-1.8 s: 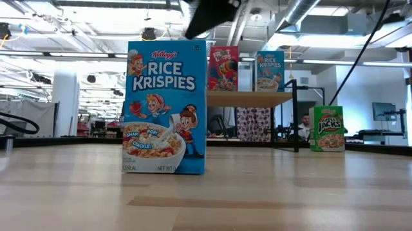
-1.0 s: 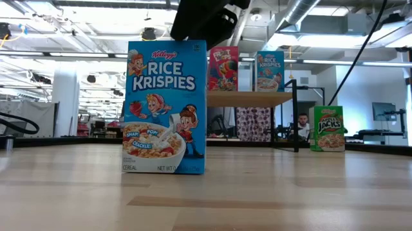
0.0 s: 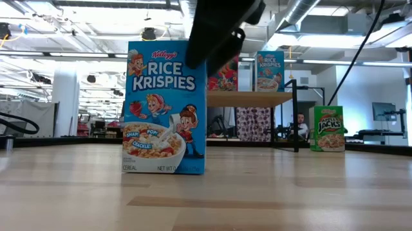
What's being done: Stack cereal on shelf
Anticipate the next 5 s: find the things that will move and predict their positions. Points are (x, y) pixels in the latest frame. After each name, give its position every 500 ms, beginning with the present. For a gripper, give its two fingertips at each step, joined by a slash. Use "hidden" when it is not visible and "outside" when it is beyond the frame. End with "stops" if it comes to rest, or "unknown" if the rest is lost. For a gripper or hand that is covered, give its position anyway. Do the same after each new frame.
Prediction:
blue Rice Krispies box: (164, 107) (164, 107) (164, 107) (166, 105) (181, 84) (220, 29) (241, 36) (261, 42) (274, 51) (277, 61) (272, 57)
robot's left gripper: outside outside outside outside outside outside (134, 12)/(134, 11) (141, 23)/(141, 23) (144, 28)/(144, 28) stops
robot's right gripper: (185, 76)/(192, 92) (181, 72)/(188, 88) (181, 73)/(188, 87) (182, 74)/(188, 86) (199, 59)/(201, 72) (239, 9)/(235, 24) (263, 19)/(258, 26) (276, 30)/(272, 34) (278, 38)/(275, 44) (283, 49)/(277, 55) (278, 49)/(274, 54)

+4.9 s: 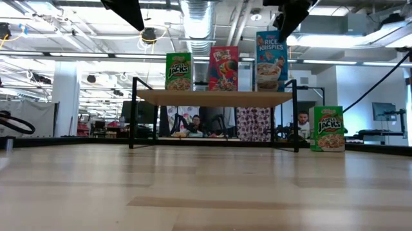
blue Rice Krispies box: (272, 56) (273, 59) (273, 66) (273, 68) stops
robot's right gripper: (278, 47)/(274, 52) (278, 51)/(275, 55) (278, 55)/(274, 59) (280, 61)/(276, 65) (280, 62)/(277, 66) (280, 62)/(277, 66) (280, 62)/(277, 66) (281, 62)/(277, 66) (281, 63)/(278, 66) (288, 58)/(283, 62) (299, 48)/(295, 55)

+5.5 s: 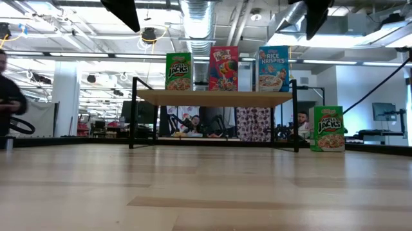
robot's right gripper: (305, 39)/(305, 45) (329, 50)/(326, 55) (339, 60)/(337, 65) (340, 61)/(337, 65) (343, 66)/(340, 68) (344, 75)/(340, 77) (346, 83)/(343, 84) (336, 83)/(334, 83) (330, 82)/(335, 85) (327, 82)/(342, 86) (321, 80)/(340, 86)

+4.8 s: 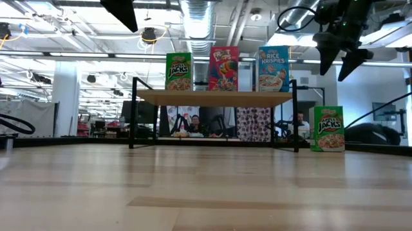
robot's right gripper: (319, 80)/(338, 86) (320, 81)/(334, 84) (321, 92)/(326, 94) (328, 102)/(331, 104) (329, 110)/(333, 111) (329, 110)/(332, 111) (328, 102)/(332, 103) (325, 108)/(336, 108) (316, 104)/(333, 106) (318, 106)/(344, 108) (315, 105)/(344, 108)

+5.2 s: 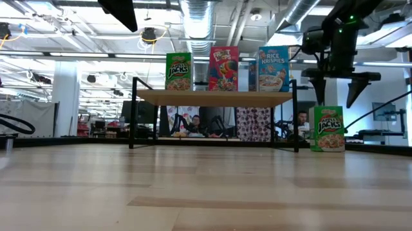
green Apple Jacks box: (327, 129) (326, 129) (337, 129) (341, 130) (342, 130) (342, 130) (343, 128) (346, 129) stops
robot's right gripper: (317, 109)/(346, 112) (315, 112)/(343, 114) (334, 113)/(356, 113) (336, 106)/(358, 106) (331, 106)/(352, 106) (341, 111)/(363, 107) (357, 112)/(379, 107) (362, 108)/(385, 105) (333, 103)/(355, 105) (335, 105)/(357, 105) (341, 111)/(364, 110)

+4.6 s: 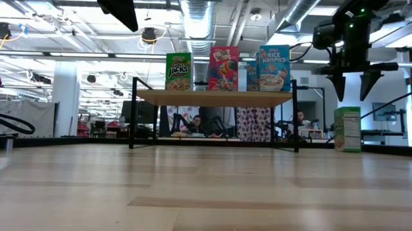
blue Rice Krispies box: (274, 69) (274, 69) (274, 69) (274, 69) (274, 69) (274, 69) (281, 91) (287, 129) (285, 137) stops
green Apple Jacks box: (348, 130) (348, 130) (349, 130) (349, 130) (348, 130) (349, 130) (358, 126) (362, 118) (346, 98) (300, 59) (255, 19)
robot's left gripper: (137, 29)/(137, 29) (137, 29)/(137, 29) (137, 29)/(137, 29) (137, 29)/(137, 29) (138, 29)/(138, 29) (138, 29)/(138, 29) (140, 29)/(140, 29) (140, 29)/(140, 29) (140, 29)/(140, 29) (140, 29)/(140, 29) (141, 19)/(141, 18)
robot's right gripper: (338, 106)/(360, 105) (339, 112)/(362, 112) (336, 110)/(358, 110) (333, 112)/(355, 112) (336, 118)/(357, 116) (343, 118)/(357, 117) (360, 113)/(373, 111) (361, 105)/(375, 104) (367, 95)/(379, 98) (355, 57)/(362, 73) outside/(298, 6)

